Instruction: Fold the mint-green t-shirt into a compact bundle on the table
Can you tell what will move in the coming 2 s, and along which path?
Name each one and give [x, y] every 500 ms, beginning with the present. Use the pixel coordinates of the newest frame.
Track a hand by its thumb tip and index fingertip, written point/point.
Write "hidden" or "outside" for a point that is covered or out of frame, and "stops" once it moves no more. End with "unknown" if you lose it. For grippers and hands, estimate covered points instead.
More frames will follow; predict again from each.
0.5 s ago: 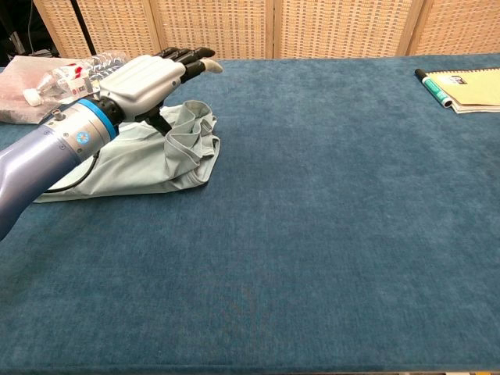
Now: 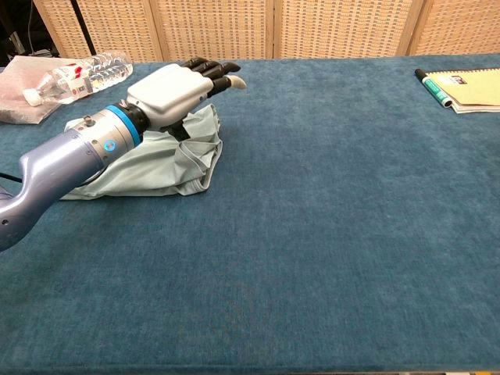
five-fingered robot hand: [202, 147]/[245, 86] [205, 146]/[248, 84] [189, 129]/[226, 64] [154, 109]/[185, 31] outside

